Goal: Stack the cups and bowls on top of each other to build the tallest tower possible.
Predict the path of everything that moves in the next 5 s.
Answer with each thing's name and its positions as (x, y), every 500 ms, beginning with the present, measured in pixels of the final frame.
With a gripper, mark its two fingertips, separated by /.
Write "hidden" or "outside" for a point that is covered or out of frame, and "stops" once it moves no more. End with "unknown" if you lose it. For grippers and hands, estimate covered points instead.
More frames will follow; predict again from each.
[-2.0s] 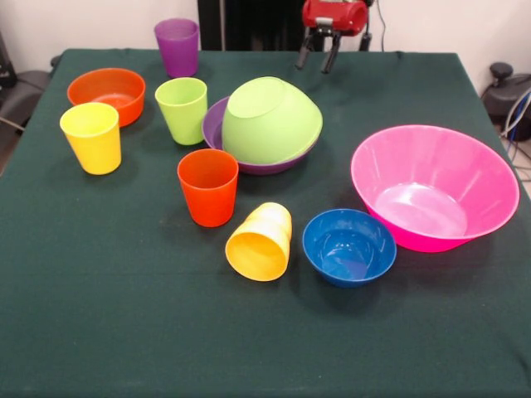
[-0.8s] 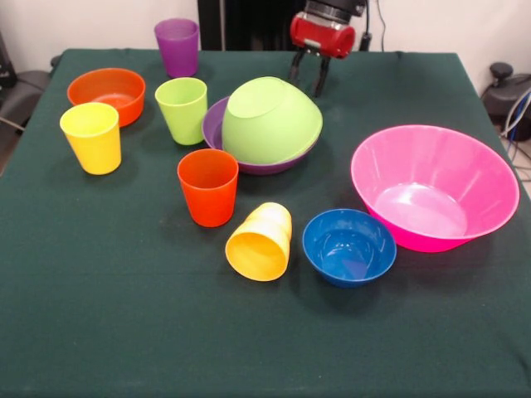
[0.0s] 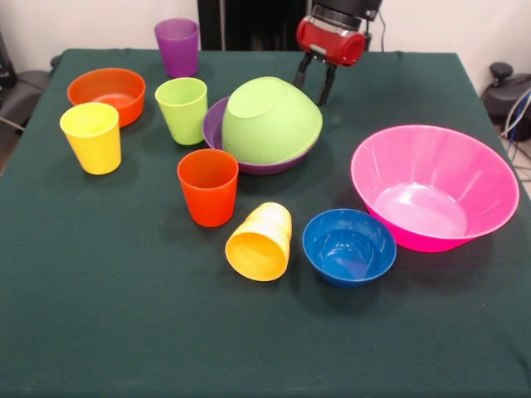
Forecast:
large pink bowl: (435, 187) (435, 187) (435, 187) (435, 187) (435, 187) (441, 190) (445, 190) (449, 191) (450, 194) stops
gripper: (317, 103)/(300, 93) (326, 105)/(309, 95) (340, 118)/(321, 108) (349, 125)/(330, 115) (362, 131)/(342, 120) (376, 133)/(355, 123) (380, 130)/(360, 119) (390, 128)/(369, 117) (386, 129)/(365, 118) (393, 121)/(371, 111) (383, 108)/(363, 98)

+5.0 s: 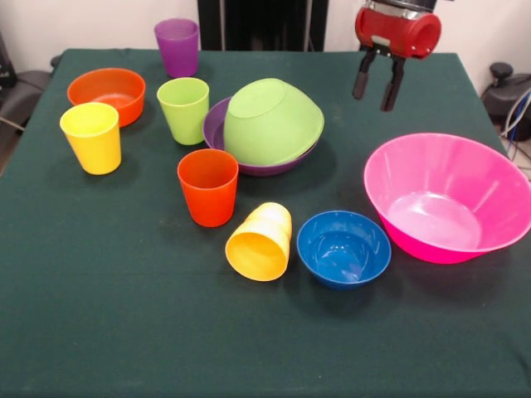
gripper: (382, 108)/(362, 99) (383, 124)/(363, 113) (378, 137)/(358, 125) (378, 135)/(358, 124) (384, 127)/(363, 116) (387, 131)/(365, 120) (393, 151)/(371, 140) (397, 160)/(376, 149) (388, 156)/(388, 156) (387, 155)/(387, 155) (391, 162)/(369, 150)

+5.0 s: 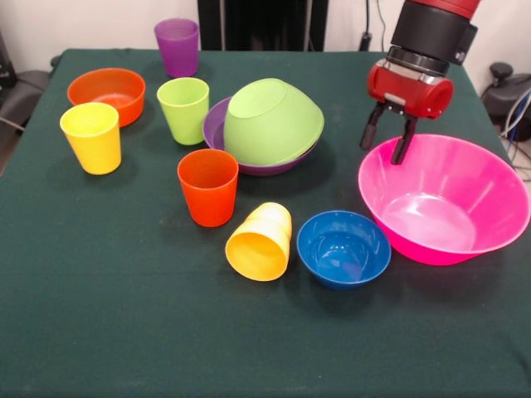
large pink bowl: (444, 198) (444, 198) (444, 198) (444, 198) (444, 198) (444, 198) (444, 198) (444, 198) (444, 198) (444, 198) (432, 192)
gripper: (393, 161)/(370, 150) (388, 162)/(366, 151) (380, 163)/(358, 151) (382, 161)/(361, 150) (394, 157)/(371, 146) (387, 149)/(387, 149) (389, 150)/(384, 148) (404, 155)/(380, 144) (407, 154)/(383, 144) (389, 159)/(366, 148) (373, 158)/(364, 154)

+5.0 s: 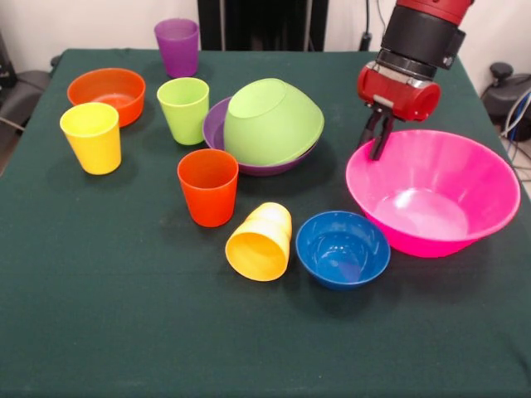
large pink bowl: (432, 192) (431, 200) stops
blue bowl: (343, 250) (336, 255) stops
gripper: (373, 158)/(364, 154) (371, 158)/(370, 158) (382, 165)/(359, 154) (375, 165)/(353, 154) (374, 164)/(352, 154) (375, 157)/(358, 150) (370, 153)/(370, 153) (377, 158)/(361, 152) (381, 160)/(358, 150) (384, 161)/(360, 151) (371, 168)/(349, 157)

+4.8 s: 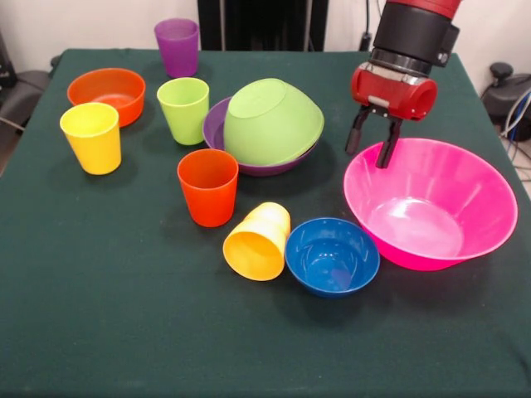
large pink bowl: (430, 204) (426, 200) (425, 198) (427, 199) (428, 200) (428, 200) (428, 200) (428, 200) (428, 200) (420, 196) (411, 195)
light orange ridged cup: (258, 241) (258, 241) (258, 241) (258, 241) (258, 241) (258, 241) (258, 241) (258, 241) (258, 241) (257, 241) (247, 238)
gripper: (379, 165)/(356, 154) (366, 169)/(345, 158) (364, 170)/(342, 158) (365, 169)/(343, 158) (369, 163)/(346, 152) (364, 152)/(364, 152) (367, 155)/(359, 152) (378, 158)/(354, 148) (374, 161)/(350, 150) (367, 162)/(345, 151) (355, 156)/(355, 156)

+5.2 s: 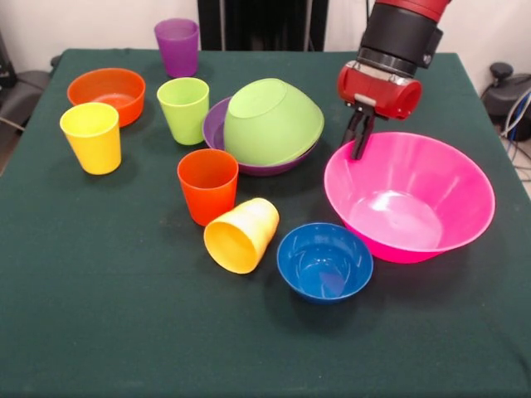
large pink bowl: (409, 197) (409, 198) (413, 204) (430, 192) (422, 172) (352, 130) (287, 80) (218, 40) (107, 14) (18, 6) (0, 4)
gripper: (353, 156)/(353, 156) (349, 157)/(349, 157) (349, 163)/(349, 163) (365, 150)/(365, 150) (370, 136)/(370, 136) (325, 94)/(325, 94) (259, 26)/(259, 26) outside outside outside outside

